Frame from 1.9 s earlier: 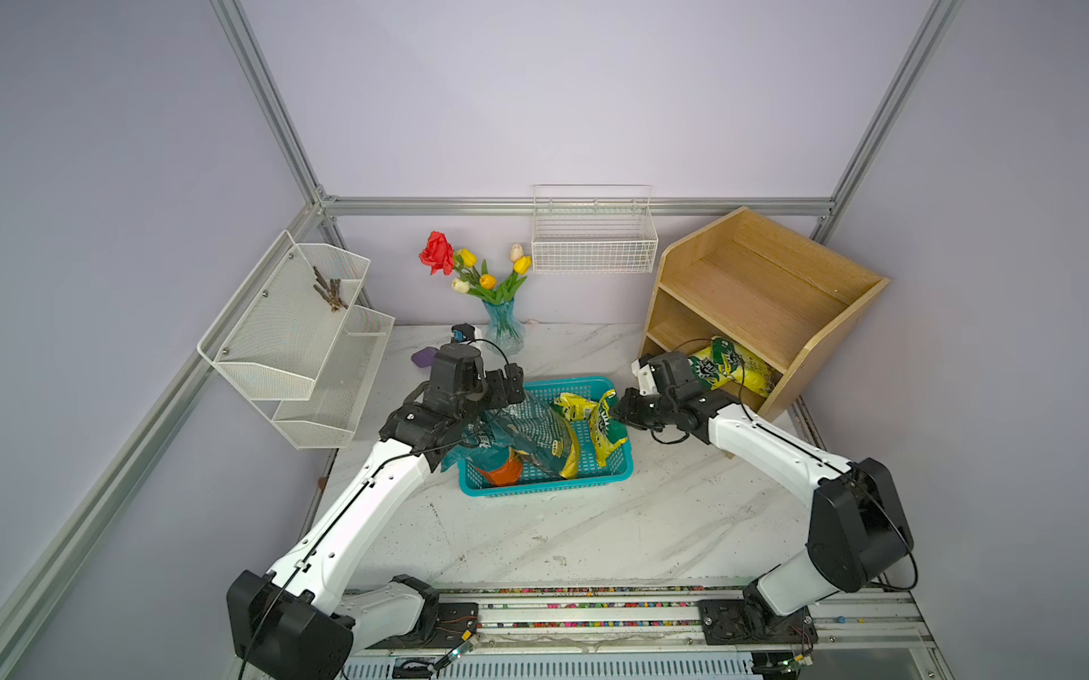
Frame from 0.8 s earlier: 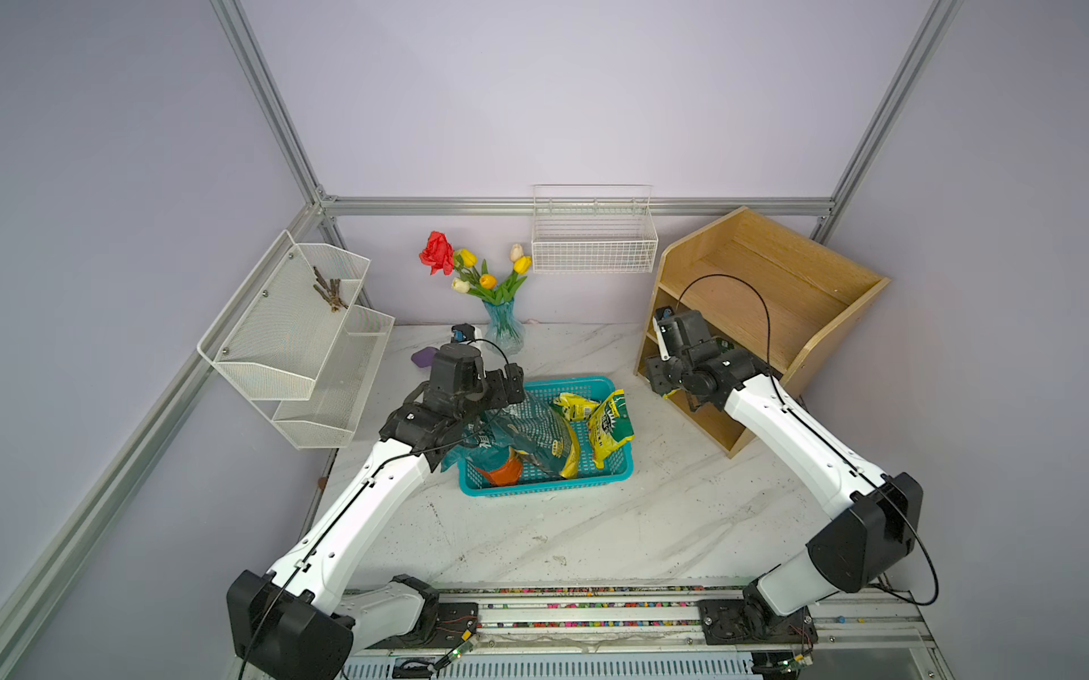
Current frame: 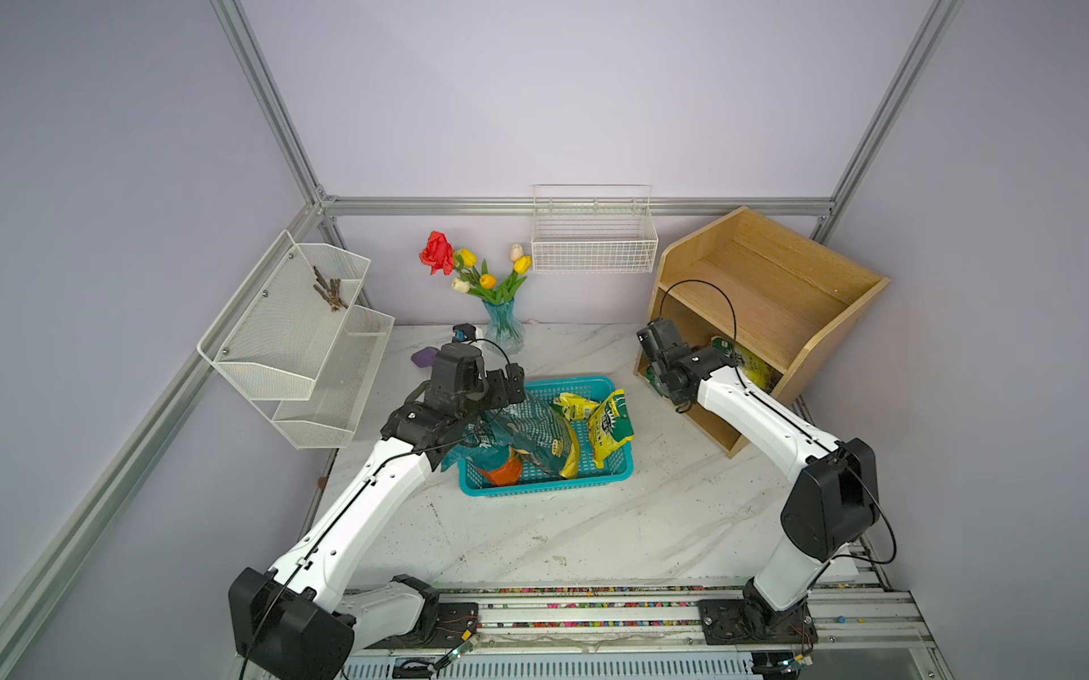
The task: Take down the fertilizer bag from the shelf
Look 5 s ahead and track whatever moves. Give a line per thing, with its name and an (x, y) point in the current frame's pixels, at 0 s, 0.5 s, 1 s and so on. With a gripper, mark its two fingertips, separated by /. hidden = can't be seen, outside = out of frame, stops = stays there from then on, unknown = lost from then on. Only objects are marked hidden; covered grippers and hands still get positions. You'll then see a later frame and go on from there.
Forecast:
yellow-green fertilizer bag: hidden hidden (669, 340) (623, 375) (596, 411) (591, 432) stops
right gripper: (686, 369)/(698, 355) (691, 365)/(696, 360) (670, 348)/(676, 343) (630, 372)/(632, 365) (600, 396)/(600, 389) (583, 424)/(583, 416) (571, 433)/(569, 413) (626, 394)/(636, 377) (673, 373)/(687, 359) (694, 371)/(704, 361) (697, 368)/(703, 363)

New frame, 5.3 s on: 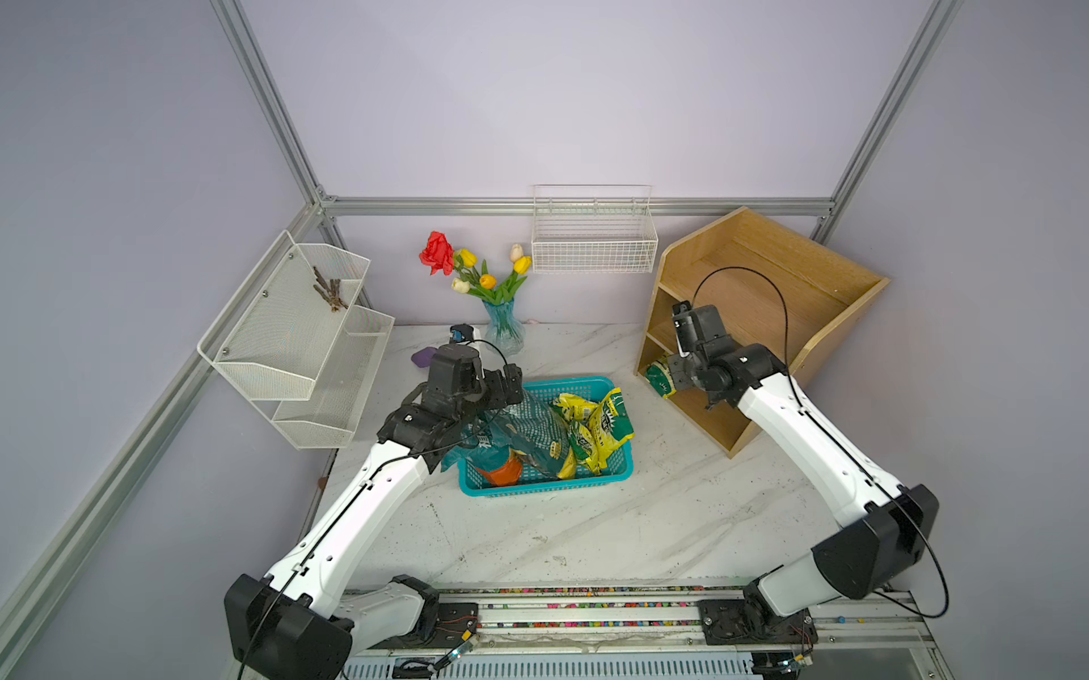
yellow-green fertilizer bag: hidden (623, 362) (606, 379) (598, 404) (593, 421) stops
right gripper: (686, 365)/(691, 360) (638, 365)/(640, 358) (618, 375)/(619, 369) (605, 404)/(607, 397) (597, 431)/(598, 420) (594, 423)/(596, 407) (614, 410)/(621, 394) (647, 407)/(662, 394) (649, 398)/(664, 386) (651, 389)/(665, 378) (658, 386)/(668, 379)

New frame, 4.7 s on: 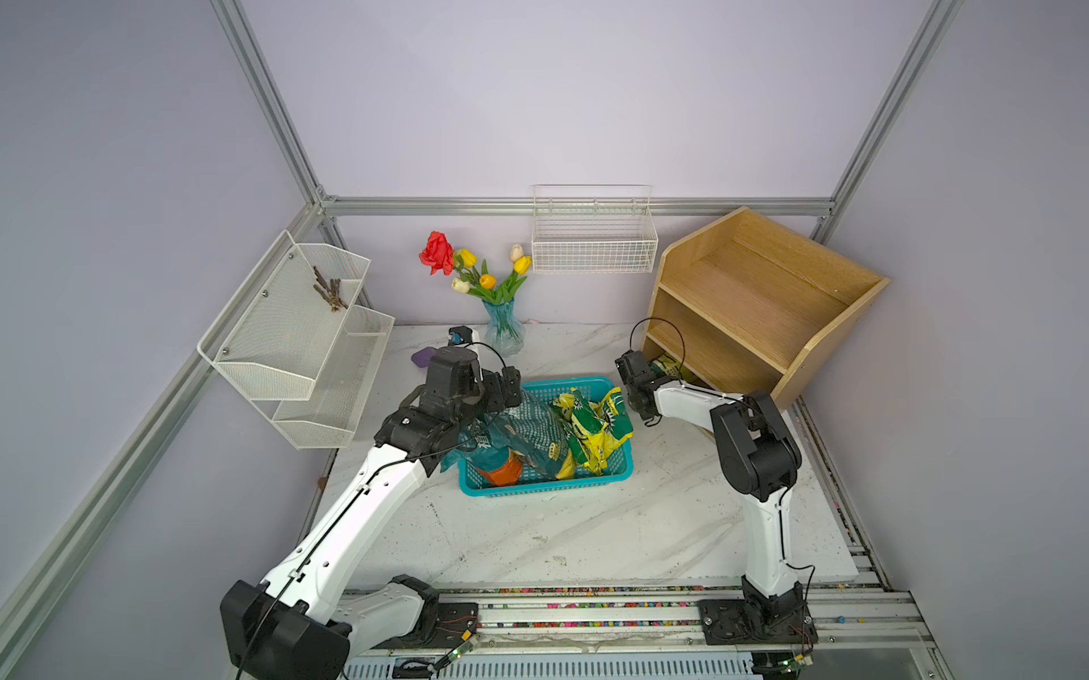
yellow-green fertilizer bag: (669, 376) (667, 377) (658, 386) (624, 418) (597, 446) (587, 457) stops
left gripper: (458, 382)/(468, 382) (459, 382)/(469, 382) (459, 382)/(470, 382) (459, 382)/(470, 382) (459, 382)/(470, 382) (448, 385)/(462, 385) (393, 399)/(422, 395) (337, 413)/(383, 405) (370, 441)/(406, 436) (393, 433)/(425, 431) (403, 427)/(433, 426)
right gripper: (652, 386)/(665, 376) (662, 386)/(670, 381) (668, 386)/(670, 380) (643, 393)/(645, 386) (615, 426)/(618, 418) (604, 444)/(613, 430) (638, 434)/(658, 423) (672, 425)/(703, 416) (696, 425)/(727, 425) (694, 417)/(728, 422) (692, 413)/(728, 420)

